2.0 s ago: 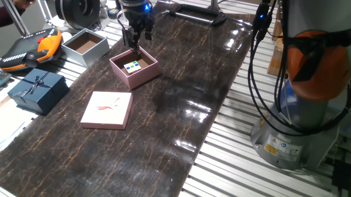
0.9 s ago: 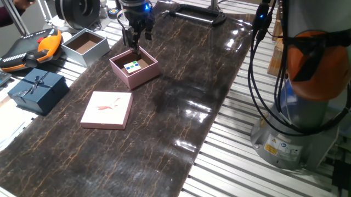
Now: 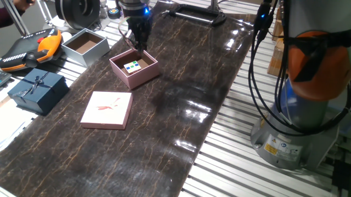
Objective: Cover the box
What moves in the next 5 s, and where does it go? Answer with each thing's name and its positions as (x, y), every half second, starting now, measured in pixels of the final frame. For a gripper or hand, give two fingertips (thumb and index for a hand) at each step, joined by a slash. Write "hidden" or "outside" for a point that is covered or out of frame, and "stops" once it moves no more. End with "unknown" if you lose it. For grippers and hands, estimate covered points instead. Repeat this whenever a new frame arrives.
robot gripper: (140, 52)/(142, 55) (139, 55)/(140, 59) (136, 61)/(138, 64) (133, 64)/(135, 68) (131, 66)/(133, 70) (127, 70)/(129, 74) (125, 72)/(128, 75) (125, 74)/(127, 78) (125, 74)/(127, 78) (123, 76)/(126, 79) (120, 80)/(122, 84)
human hand: (29, 4)/(31, 1) (30, 7)/(33, 3) (29, 9)/(33, 6) (28, 11)/(31, 7) (27, 11)/(31, 8) (26, 13)/(30, 10) (26, 13)/(30, 10) (26, 14)/(30, 11) (29, 5)/(32, 2) stops

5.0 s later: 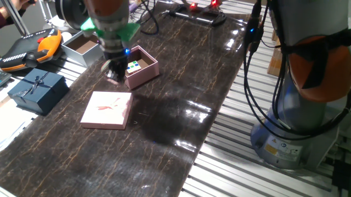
robot gripper: (120, 80)/(122, 84) (113, 92)/(115, 96) (108, 99)/(110, 102) (106, 102)/(108, 106) (106, 104)/(108, 108) (105, 107)/(108, 111) (105, 108)/(107, 112) (105, 107)/(107, 111) (106, 108)/(108, 110) (106, 107)/(108, 109) (106, 102)/(108, 104)
human hand: (29, 4)/(32, 1) (27, 7)/(32, 5) (26, 9)/(32, 8) (25, 9)/(32, 8) (26, 10)/(33, 10) (26, 11)/(33, 11) (26, 11)/(33, 12) (26, 11)/(33, 12) (26, 11)/(33, 12) (26, 11)/(32, 11) (25, 8)/(31, 7)

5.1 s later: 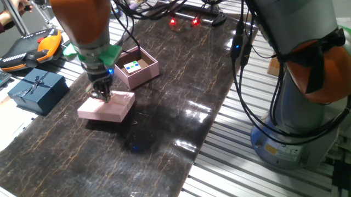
pink lid with ribbon bow: (106, 106) (107, 95) (109, 84) (115, 76) (122, 73) (127, 71) (129, 71) (129, 71) (128, 70) (134, 63) (139, 59)
robot gripper: (106, 101)/(108, 102) (106, 90)/(108, 91) (107, 79)/(109, 79) (113, 70)/(115, 71) (120, 67)/(122, 67) (124, 66)/(127, 66) (126, 66)/(128, 66) (126, 65)/(128, 65) (126, 65)/(128, 65) (132, 58)/(134, 58) (137, 54)/(139, 54)
human hand: (25, 8)/(31, 7) (26, 3)/(30, 1) (24, 2)/(27, 0) outside outside outside outside outside (25, 3)/(29, 1) stops

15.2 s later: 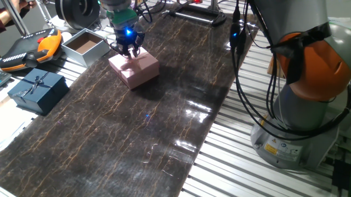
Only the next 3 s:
robot gripper: (129, 59)/(137, 56) (132, 54)/(139, 51) (133, 48)/(140, 46) (132, 44)/(138, 42) (130, 43)/(136, 41) (130, 45)/(135, 43) (132, 45)/(137, 44)

